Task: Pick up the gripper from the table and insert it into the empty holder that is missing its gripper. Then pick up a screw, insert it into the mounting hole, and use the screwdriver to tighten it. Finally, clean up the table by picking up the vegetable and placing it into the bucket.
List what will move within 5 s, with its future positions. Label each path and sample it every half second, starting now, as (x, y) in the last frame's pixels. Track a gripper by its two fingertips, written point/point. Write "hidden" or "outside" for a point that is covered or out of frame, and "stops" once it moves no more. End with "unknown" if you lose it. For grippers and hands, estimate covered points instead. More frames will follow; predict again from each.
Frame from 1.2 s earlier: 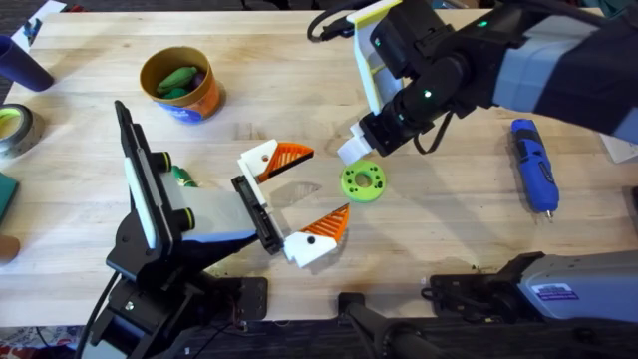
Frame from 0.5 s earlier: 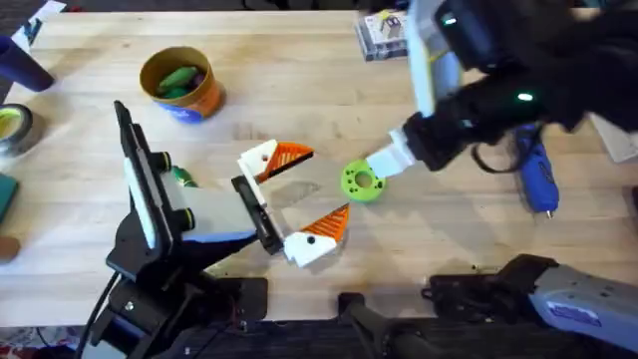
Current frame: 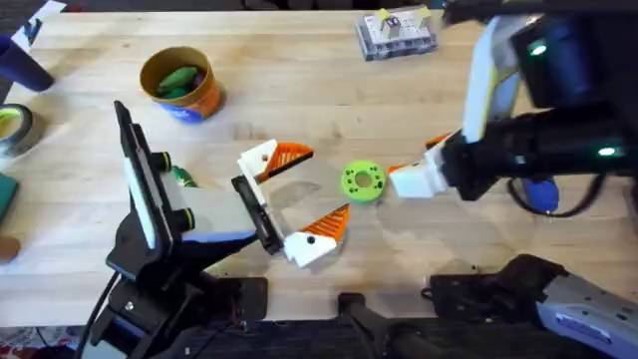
robot's right gripper: (393, 174)/(426, 152) (368, 189)/(397, 168) (372, 185)/(383, 177) (377, 186)/(381, 183) (380, 186)/(380, 186) (371, 132)/(371, 132) (322, 91)/(322, 91) (272, 135)/(272, 135) (266, 149)/(266, 149) stops

